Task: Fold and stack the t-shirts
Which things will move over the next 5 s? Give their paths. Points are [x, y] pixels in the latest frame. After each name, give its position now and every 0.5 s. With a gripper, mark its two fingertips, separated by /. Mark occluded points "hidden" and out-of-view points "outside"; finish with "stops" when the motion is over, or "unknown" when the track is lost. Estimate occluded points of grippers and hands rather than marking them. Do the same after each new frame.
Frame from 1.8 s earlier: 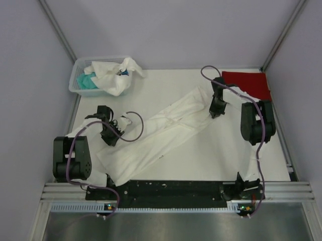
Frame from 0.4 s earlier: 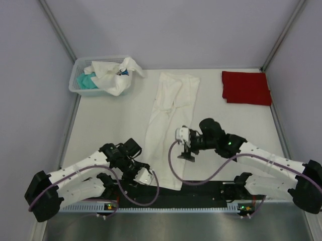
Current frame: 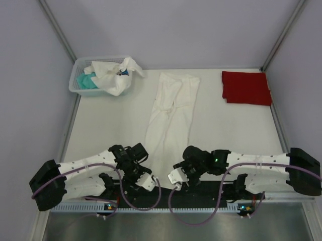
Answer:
white floral t-shirt: [170, 130] [170, 129] [171, 120] [172, 111] [172, 109] [172, 109] [172, 109] [172, 109] [172, 111] [170, 123] [170, 133]
robot's left gripper: [141, 178]/[134, 187] [139, 180]/[139, 180] [148, 156]/[148, 156] [156, 118]/[156, 118] [154, 111]/[154, 111] [152, 108]/[154, 111] [148, 114]/[149, 122] [150, 135]/[148, 146] [149, 139]/[149, 139] [141, 155]/[141, 155] [136, 156]/[136, 156]
robot's right gripper: [185, 183]/[179, 171] [178, 184]/[177, 183] [179, 154]/[179, 154] [182, 119]/[182, 119] [189, 117]/[189, 117] [190, 118]/[193, 117] [181, 133]/[185, 123] [187, 151]/[186, 141] [186, 145]/[186, 145] [186, 157]/[186, 156] [187, 158]/[187, 158]

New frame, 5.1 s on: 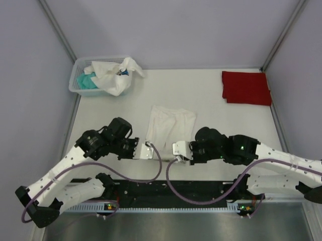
white floral t-shirt: [170, 134] [167, 131] [168, 127] [169, 125] [169, 125] [169, 124] [170, 123] [170, 123] [170, 121] [186, 107] [209, 95]
robot's left gripper: [137, 153]/[137, 153] [146, 111]/[146, 111] [156, 102]/[156, 102] [158, 98]/[159, 101] [150, 93]/[154, 98] [161, 104]/[164, 107] [155, 101]/[159, 104] [146, 121]/[150, 124] [144, 122]/[149, 125] [118, 112]/[131, 121] [114, 113]/[127, 121]
robot's right gripper: [187, 155]/[187, 154] [194, 120]/[194, 120] [198, 114]/[198, 114] [199, 108]/[202, 107] [200, 104]/[202, 104] [189, 117]/[190, 118] [195, 110]/[205, 112] [185, 118]/[192, 123] [186, 117]/[187, 117] [199, 99]/[200, 99] [219, 81]/[219, 81]

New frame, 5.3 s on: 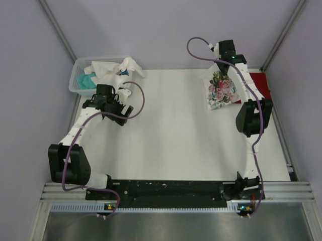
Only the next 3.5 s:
white floral t-shirt: [222, 88] [229, 84] [240, 83] [251, 83] [254, 83] stops
robot's right gripper: [230, 72]/[230, 72] [240, 64]/[240, 64] [246, 59]/[246, 59] [262, 67]/[279, 60] [244, 54]/[265, 46] [214, 103]/[232, 99] [219, 124]/[236, 124] [220, 118]/[237, 117]

